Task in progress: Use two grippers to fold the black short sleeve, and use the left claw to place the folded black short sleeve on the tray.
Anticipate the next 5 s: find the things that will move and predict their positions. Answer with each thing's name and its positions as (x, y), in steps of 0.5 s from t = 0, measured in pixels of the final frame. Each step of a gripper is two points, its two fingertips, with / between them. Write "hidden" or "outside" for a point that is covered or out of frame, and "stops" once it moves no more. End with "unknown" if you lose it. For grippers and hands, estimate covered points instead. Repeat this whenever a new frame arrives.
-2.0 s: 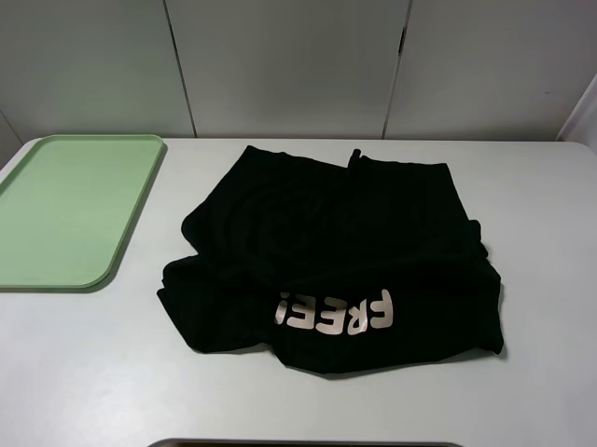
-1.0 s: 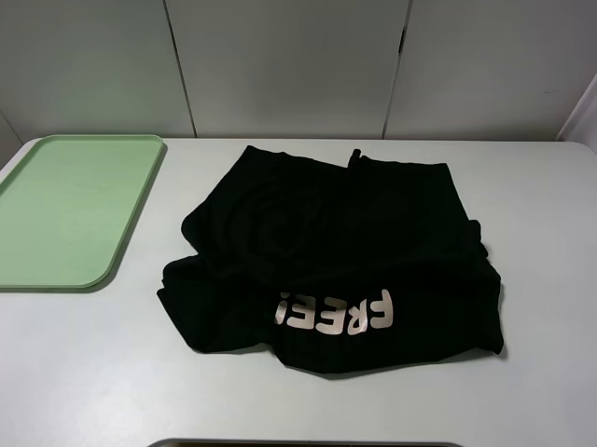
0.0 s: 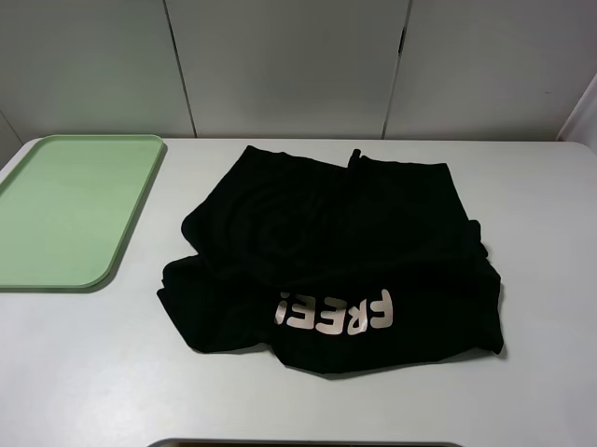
left gripper: outside outside outside (38, 262)/(1, 279) (79, 260)/(15, 271) (100, 257)/(29, 265) (107, 253)/(43, 261) (129, 254)/(74, 264) (161, 259)/(116, 270) (193, 264)/(158, 276) (211, 273)/(178, 287)
right gripper: outside outside (503, 209)/(516, 223) (490, 237)/(531, 246) (471, 253)/(502, 264) (463, 265)/(491, 278) (463, 273)/(491, 289) (467, 279)/(490, 293) (474, 284)/(490, 293) (481, 289)/(489, 293) (482, 291)/(489, 293)

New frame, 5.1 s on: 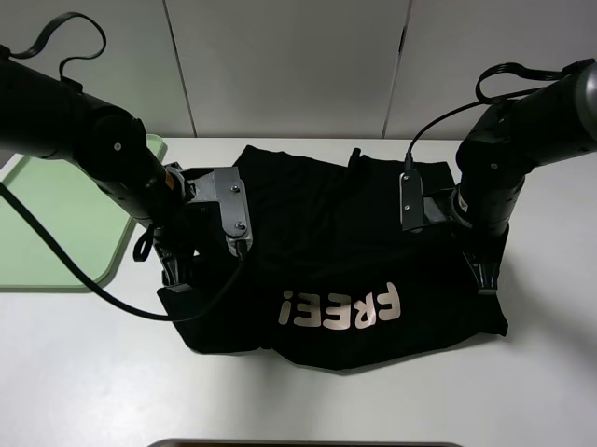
black short-sleeve shirt: (335, 258) (335, 258) (332, 257) (331, 257) (330, 254) (328, 248) (326, 241) (326, 213) (300, 182) (300, 182) (300, 203)
left gripper: (215, 276)/(181, 290) (239, 294)/(212, 313) (205, 282)/(192, 290) (188, 291)/(181, 294) (184, 299)/(177, 303) (181, 289)/(174, 293) (178, 278)/(171, 282) (135, 240)/(127, 244) (23, 140)/(17, 145) outside outside
right gripper: (482, 291)/(489, 293) (479, 292)/(486, 295) (476, 293)/(483, 296) (474, 293)/(480, 296) (473, 288)/(479, 291) (473, 277)/(479, 280) (473, 266)/(479, 269) (509, 207)/(516, 212) outside outside outside

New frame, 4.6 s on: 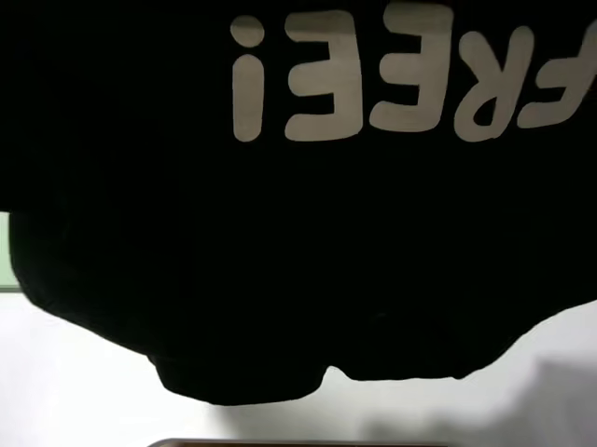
black short-sleeve shirt: (300, 182) (300, 208) (291, 210) (271, 187) (263, 182) (253, 190) (249, 201) (252, 223) (256, 230) (260, 234) (261, 235)
left gripper: outside outside (117, 194)/(110, 199) (97, 159)/(89, 164) (90, 147)/(82, 151) (83, 153)/(75, 158) (78, 186)/(70, 189) (85, 235)/(76, 236) (82, 254)/(72, 255) (76, 269)/(63, 271) (70, 260)/(24, 274)
right gripper: outside outside (455, 150)/(461, 155) (432, 103)/(437, 109) (419, 99)/(424, 105) (411, 138)/(417, 143) (408, 171)/(415, 175) (405, 206)/(411, 209) (403, 229)/(410, 232) (402, 248)/(410, 252) (399, 229)/(413, 243)

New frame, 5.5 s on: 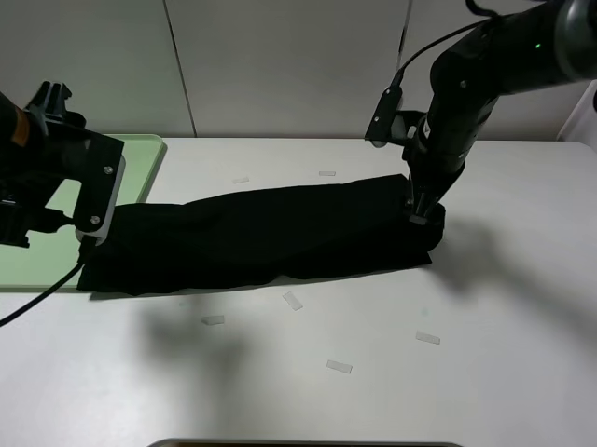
left gripper: (67, 222)/(16, 246) (20, 183)/(1, 206) outside outside outside outside outside outside outside outside outside
right gripper: (407, 206)/(419, 223) (415, 175)/(425, 192) (423, 133)/(450, 131) (451, 100)/(472, 108) (480, 67)/(495, 84) (487, 59)/(500, 78) (470, 53)/(482, 75) (448, 70)/(460, 91) (423, 106)/(440, 120) (385, 189)/(431, 173) (403, 164)/(446, 162)

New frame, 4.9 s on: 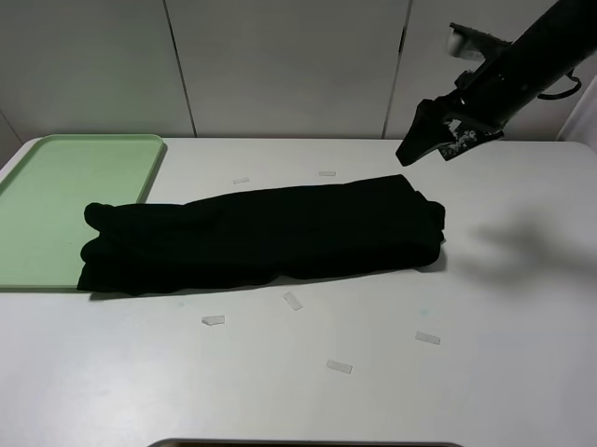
black short-sleeve shirt: (267, 236) (267, 236) (267, 236) (267, 236) (267, 236) (307, 232) (374, 226) (384, 225) stops
right gripper: (401, 161)/(445, 156) (415, 179)/(449, 190) (419, 197)/(458, 209) (401, 198)/(440, 212) (401, 204)/(422, 212) (445, 197)/(453, 199) (504, 176)/(512, 178) (497, 174)/(523, 174) (478, 175)/(524, 175) (473, 175)/(531, 176) (504, 173)/(560, 180)

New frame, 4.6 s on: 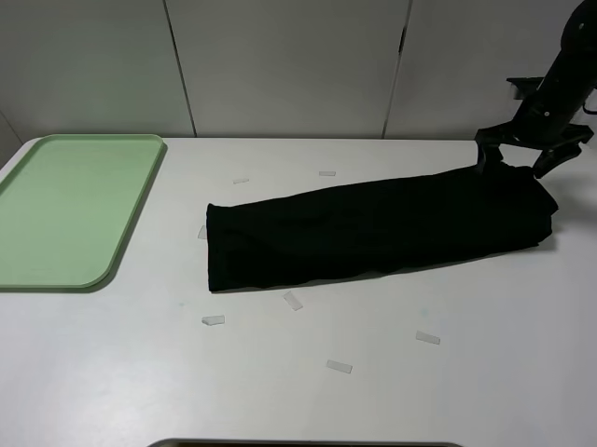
black short-sleeve shirt: (383, 226) (383, 226) (383, 226) (383, 226) (381, 229) (408, 227) (415, 225) (400, 226) stops
right gripper: (481, 173)/(536, 176) (513, 172)/(569, 181) (497, 187)/(543, 196) (484, 191)/(529, 201) (498, 199)/(520, 205) (534, 192)/(543, 194) (525, 182)/(533, 183) (486, 178)/(495, 178) (430, 177)/(473, 175) (425, 175)/(479, 175) (420, 166)/(473, 166)

